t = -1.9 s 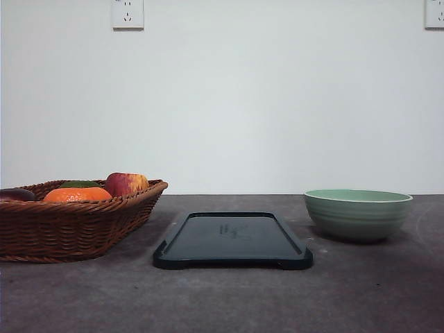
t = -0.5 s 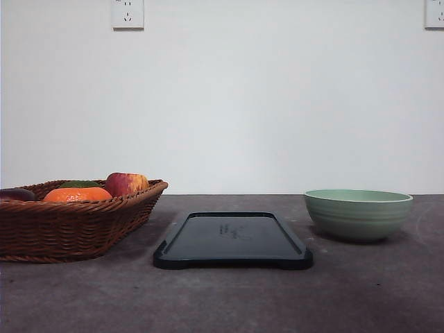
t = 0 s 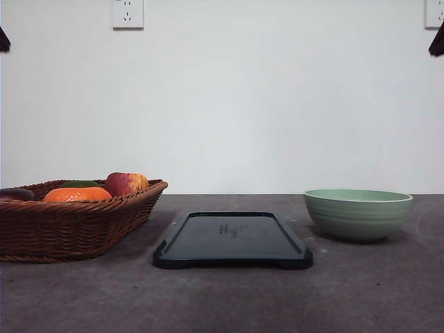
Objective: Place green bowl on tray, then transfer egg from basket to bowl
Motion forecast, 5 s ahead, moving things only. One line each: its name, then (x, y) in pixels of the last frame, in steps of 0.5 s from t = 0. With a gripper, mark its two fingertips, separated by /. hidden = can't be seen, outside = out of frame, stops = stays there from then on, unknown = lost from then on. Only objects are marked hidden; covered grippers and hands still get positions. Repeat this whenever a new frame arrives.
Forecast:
green bowl: (358, 215) (358, 215) (358, 215) (358, 215) (360, 214) (350, 200) (265, 151) (238, 179) (229, 210) stops
robot's left gripper: (5, 38)/(6, 38) (17, 80)/(42, 67) (17, 81)/(42, 67) (18, 81)/(44, 67) (23, 77)/(48, 63) (23, 77)/(48, 63) (23, 77)/(48, 63) (23, 77)/(48, 63) (23, 77)/(48, 63) (13, 80)/(39, 69) (13, 80)/(39, 69)
robot's right gripper: (430, 51)/(431, 51) (409, 82)/(439, 92) (411, 103)/outside (389, 168)/(418, 175) (404, 214)/(407, 215) (404, 192)/(404, 192) (298, 134)/(298, 134) (263, 181)/(264, 181) (255, 198)/(268, 201) (261, 128)/(273, 131) (315, 126)/(328, 130)

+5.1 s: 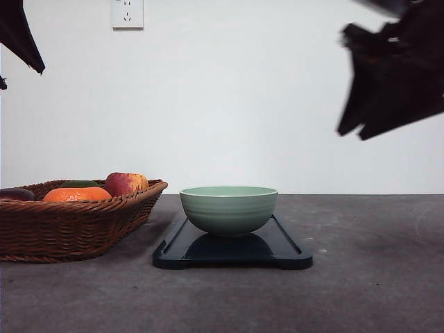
robot's left gripper: (13, 80)/(39, 69) (40, 97)/(66, 87) (74, 156)/(101, 153) (73, 213)/(101, 212) (77, 220)/(95, 220) (72, 220)/(89, 220) (127, 107)/(141, 101) (218, 145)/(232, 142) (232, 195)/(247, 194) (236, 209)/(252, 210) (227, 221)/(251, 222)
robot's right gripper: (335, 134)/(349, 139) (384, 98)/(400, 101) (384, 100)/(400, 103) (384, 100)/(400, 103) (386, 103)/(402, 106) (388, 107)/(403, 109) stops

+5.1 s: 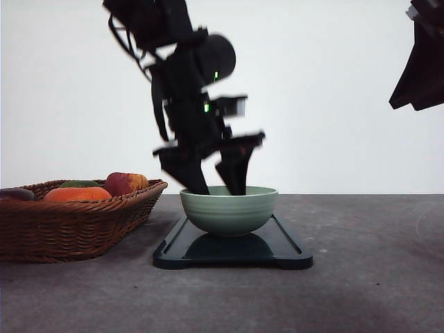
robot's left gripper: (222, 216)/(245, 217) (207, 101)/(228, 92) (140, 95)/(162, 85) (52, 120)/(80, 105) (61, 111)/(61, 111) (37, 90)/(37, 90) outside outside stops
robot's right gripper: (388, 107)/(404, 110) (387, 107)/(403, 109) (387, 107)/(403, 109) (388, 109)/(404, 111) (397, 112)/(398, 112) (397, 112)/(398, 112) (397, 112)/(398, 112) (397, 112)/(398, 112) (398, 112)/(399, 112) outside outside

